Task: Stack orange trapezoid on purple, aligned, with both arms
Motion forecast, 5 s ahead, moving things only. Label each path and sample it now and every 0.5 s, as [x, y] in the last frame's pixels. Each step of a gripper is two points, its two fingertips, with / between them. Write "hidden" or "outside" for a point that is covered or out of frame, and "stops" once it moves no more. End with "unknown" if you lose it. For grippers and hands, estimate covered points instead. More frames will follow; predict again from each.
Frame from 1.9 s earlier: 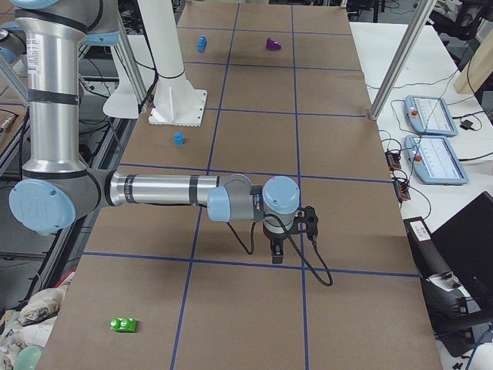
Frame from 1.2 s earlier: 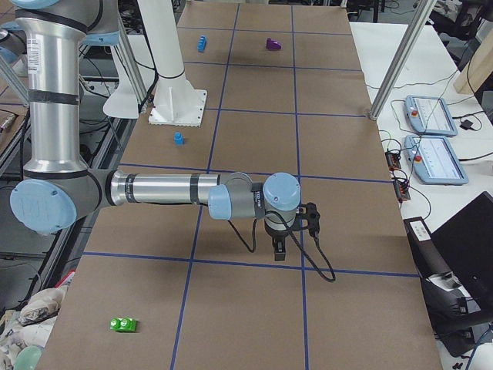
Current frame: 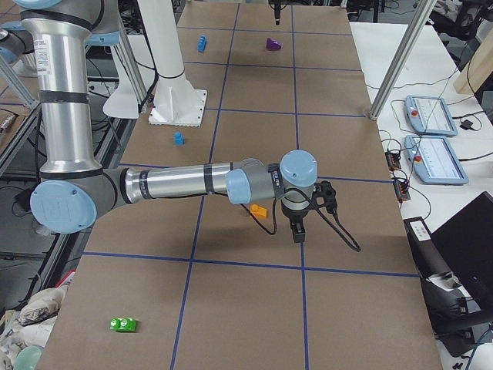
purple trapezoid block: [273, 45] [273, 45] [273, 45] [273, 45] [273, 45] [278, 45] [285, 51] [286, 74] [287, 96] [287, 109] [287, 110]
robot's left gripper: [277, 21]/[276, 28] [273, 35]/[272, 43] [270, 41]/[269, 48] [269, 43]/[268, 50] [268, 47]/[268, 50] [272, 46]/[271, 49] [280, 53]/[279, 56] [281, 78]/[279, 81] [284, 101]/[282, 105] [282, 108]/[280, 112] [285, 104]/[280, 113]

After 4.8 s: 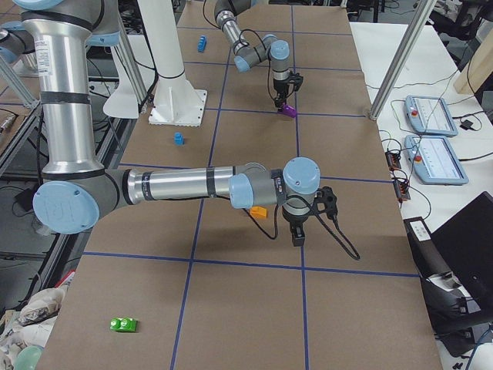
orange trapezoid block: [258, 211] [258, 211] [258, 211] [258, 211] [258, 211] [258, 211] [258, 211] [258, 211] [263, 202] [275, 177] [287, 139]
robot's left gripper: [283, 108]/[280, 112] [289, 98]/[284, 108] [293, 86]/[289, 96] [290, 70]/[287, 80] [289, 68]/[285, 78] [289, 68]/[285, 78] [290, 67]/[286, 77] [290, 67]/[286, 77] [290, 67]/[286, 77] [291, 62]/[287, 71] [294, 43]/[289, 52]
robot's right gripper: [291, 214]/[296, 240] [290, 203]/[293, 228] [276, 190]/[277, 211] [265, 190]/[265, 209] [261, 196]/[261, 215] [259, 199]/[259, 218] [258, 205]/[258, 218] [256, 208]/[256, 217] [255, 206]/[255, 213] [266, 182]/[266, 189] [286, 135]/[286, 141]

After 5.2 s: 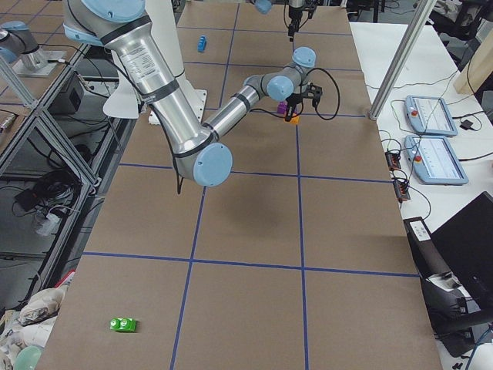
orange trapezoid block: [291, 118] [290, 110] [289, 103] [288, 97] [287, 98] [286, 99] stops
robot's left gripper: [295, 36]/[290, 45] [294, 26]/[289, 34] stops
robot's right gripper: [288, 118]/[287, 124] [287, 95]/[284, 99] [286, 95]/[283, 99] [288, 95]/[285, 98] [287, 95]/[283, 99] [285, 98]/[282, 101] [284, 100]/[280, 103] stops

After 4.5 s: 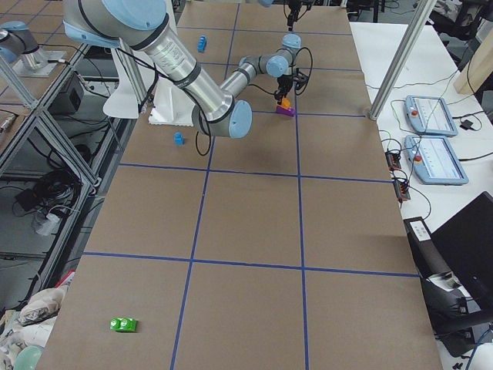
robot's left gripper: [293, 25]/[289, 33] [293, 25]/[288, 34] [293, 25]/[288, 34] [293, 25]/[288, 34] [293, 25]/[288, 34] [293, 25]/[288, 34] [293, 25]/[288, 34] [294, 22]/[289, 30] [294, 6]/[289, 13] outside outside
robot's right gripper: [282, 101]/[279, 105] [282, 102]/[279, 105] [282, 102]/[280, 105] [282, 102]/[280, 106] [282, 102]/[280, 106] [283, 103]/[280, 107] [287, 95]/[281, 106] [295, 90]/[289, 102] [304, 127]/[302, 142] [298, 191]/[302, 211] [283, 221]/[289, 244]

